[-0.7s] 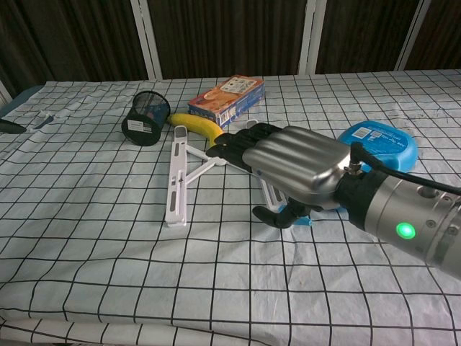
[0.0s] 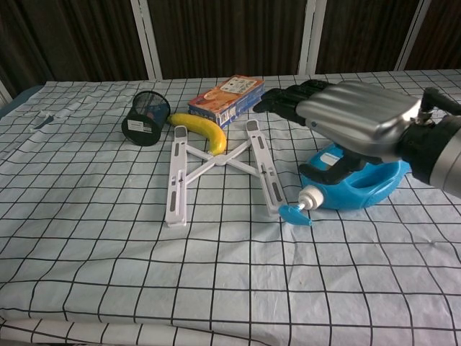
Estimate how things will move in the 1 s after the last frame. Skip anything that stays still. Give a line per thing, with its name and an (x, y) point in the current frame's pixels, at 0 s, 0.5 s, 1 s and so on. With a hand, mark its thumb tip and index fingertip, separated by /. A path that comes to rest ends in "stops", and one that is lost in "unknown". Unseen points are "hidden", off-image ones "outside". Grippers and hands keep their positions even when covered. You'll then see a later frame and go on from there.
right robot hand: (300, 168)/(254, 110) (397, 160)/(357, 127) (417, 147)/(376, 113)

